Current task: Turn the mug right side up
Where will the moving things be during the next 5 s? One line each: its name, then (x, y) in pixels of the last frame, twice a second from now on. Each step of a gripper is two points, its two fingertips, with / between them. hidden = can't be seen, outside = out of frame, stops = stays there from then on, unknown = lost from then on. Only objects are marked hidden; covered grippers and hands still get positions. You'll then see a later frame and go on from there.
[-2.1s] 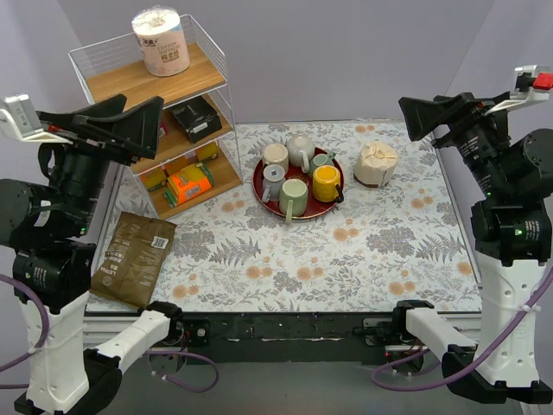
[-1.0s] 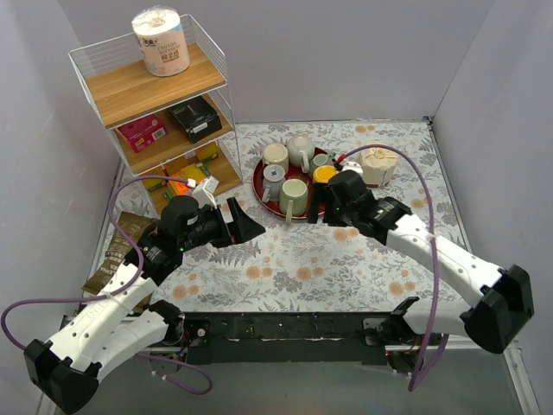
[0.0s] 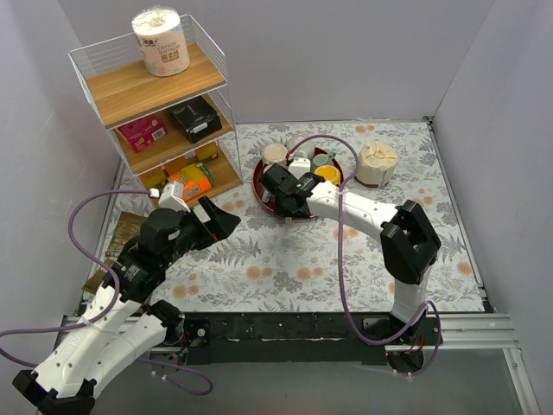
light green mug: (294, 198) hidden hidden hidden hidden (277, 182) (264, 174) (265, 183) (270, 180) (269, 186) (268, 188)
robot's left gripper: (215, 228)/(239, 217) (208, 228)/(232, 217) (204, 230)/(228, 218) (204, 232)/(228, 219) (209, 231)/(233, 218) (239, 213)/(258, 205) (253, 206)/(264, 200) (260, 208)/(267, 199) (259, 208)/(266, 203) (271, 204)/(275, 205) (277, 205)/(279, 205)
robot's right gripper: (284, 210)/(299, 212) (285, 214)/(295, 215) (289, 212)/(296, 212) (290, 211)/(294, 211) (295, 208)/(299, 209) (282, 189)/(285, 189) (268, 181)/(270, 182) (264, 187)/(266, 188) (266, 178)/(267, 179) (264, 189)/(265, 190) (261, 190)/(262, 191)

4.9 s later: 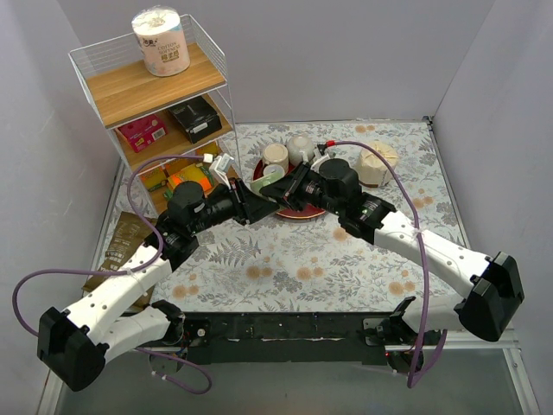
light green mug: (268, 188) (265, 194) (262, 202) (258, 209) (257, 209) (256, 207) (255, 206) (246, 218) hidden hidden (200, 248)
robot's left gripper: (276, 205)/(279, 205) (276, 211)/(278, 211) (269, 217)/(271, 216) (264, 186)/(265, 184) (261, 186)/(262, 184) (254, 181)/(255, 179) (229, 200)/(245, 174) (158, 210)/(177, 186) (159, 222)/(184, 201) (151, 228)/(175, 207) (151, 229)/(175, 208)
robot's right gripper: (261, 190)/(262, 191) (263, 196)/(266, 199) (282, 196)/(295, 206) (263, 227)/(278, 224) (246, 217)/(257, 211) (246, 207)/(246, 207) (254, 219)/(254, 219) (240, 245)/(240, 245) (214, 256)/(214, 256) (214, 258)/(214, 258) (214, 258)/(213, 253)

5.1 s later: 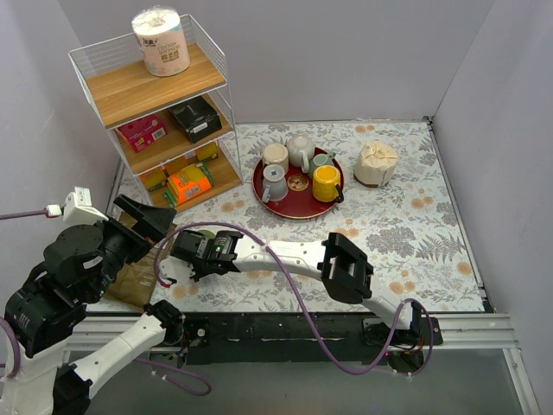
blue-grey footed mug: (274, 182) (274, 182) (274, 182) (274, 182) (274, 182) (274, 182) (274, 182) (276, 182) (276, 185) (287, 160) (299, 137)
robot's left gripper: (151, 229)/(175, 208) (151, 229)/(175, 208) (151, 223)/(177, 205) (195, 202)/(226, 193) (245, 207)/(273, 206) (260, 196)/(279, 198) (264, 189)/(275, 191) (268, 191)/(270, 191) (268, 193)/(271, 194) (278, 175)/(280, 174) (295, 150)/(296, 149)
robot's right gripper: (214, 257)/(212, 253) (211, 262)/(207, 252) (206, 253)/(203, 230) (265, 237)/(285, 214) (304, 214)/(332, 209) (310, 218)/(336, 216) (315, 217)/(341, 216) (317, 216)/(342, 216) (315, 218)/(343, 218) (303, 215)/(322, 217) (296, 182)/(305, 182)

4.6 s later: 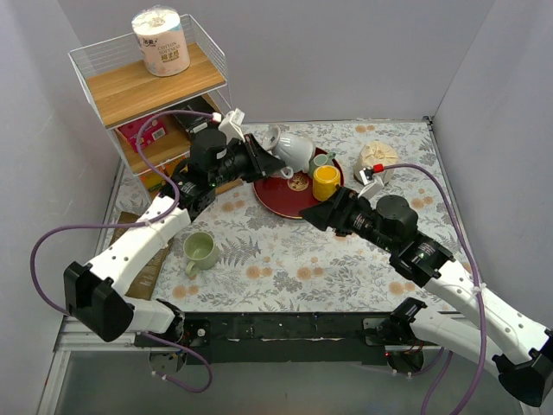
blue-grey footed mug: (290, 151) (303, 133) (302, 127) (298, 126) (297, 133) (274, 169) hidden hidden hidden hidden (217, 220)
robot's left gripper: (282, 165)/(284, 164) (297, 148)/(298, 146) (296, 147)/(296, 146) (294, 148)/(294, 147) (292, 159)/(296, 158) (247, 179)/(270, 173) (186, 182)/(217, 167) (174, 185)/(207, 171) (174, 187)/(207, 173) (174, 185)/(207, 171) (193, 176)/(226, 167)
robot's right gripper: (300, 211)/(316, 214) (297, 176)/(304, 175) (303, 153)/(306, 153) (298, 150)/(298, 150) (296, 154)/(297, 154) (294, 178)/(296, 178) (245, 233)/(247, 232) (235, 240)/(237, 239) (225, 235)/(227, 234) (218, 233)/(231, 226) (239, 220)/(263, 212)

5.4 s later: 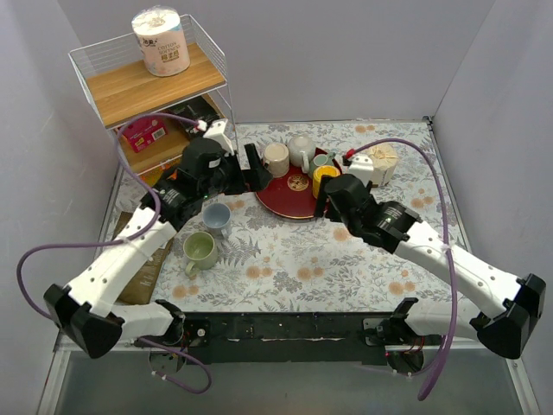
yellow mug: (327, 184) (327, 184) (327, 184) hidden hidden hidden hidden hidden hidden (312, 156) (313, 127)
robot's left gripper: (242, 179)/(272, 176) (306, 196)/(336, 188) (322, 196)/(343, 189) (332, 191)/(342, 188) (325, 195)/(330, 194) (312, 199)/(320, 198) (313, 195)/(318, 195) (309, 197)/(317, 197) (309, 199)/(313, 198) (309, 161)/(312, 160) (315, 149)/(317, 148)
robot's right gripper: (317, 202)/(342, 204) (369, 209)/(393, 219) (384, 221)/(408, 233) (390, 222)/(413, 235) (389, 224)/(413, 236) (388, 223)/(411, 235) (387, 224)/(410, 236) (387, 224)/(410, 236) (372, 217)/(398, 228) (329, 206)/(349, 210) (317, 181)/(325, 178)

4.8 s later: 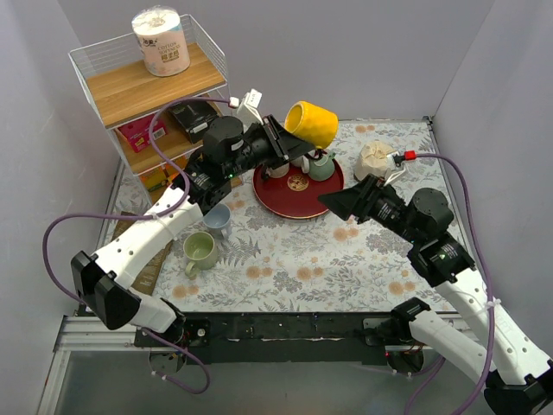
yellow mug: (311, 125) (317, 131) (319, 132) (317, 134) (315, 138) (307, 155) (283, 200) (254, 220) hidden (245, 216) hidden
robot's left gripper: (310, 147)/(313, 145) (313, 151)/(314, 151) (315, 157)/(315, 157) (313, 161)/(314, 162) (310, 162)/(316, 167) (267, 160)/(291, 161) (222, 156)/(253, 149) (212, 169)/(244, 162) (192, 177)/(225, 169) (185, 179)/(219, 171) (184, 181)/(217, 173)
robot's right gripper: (319, 195)/(330, 195) (317, 169)/(322, 164) (318, 163)/(319, 160) (313, 163)/(313, 163) (311, 164)/(311, 165) (311, 175)/(312, 176) (276, 233)/(279, 233) (261, 238)/(263, 237) (259, 240)/(262, 239) (252, 233)/(254, 232) (245, 227)/(254, 224)

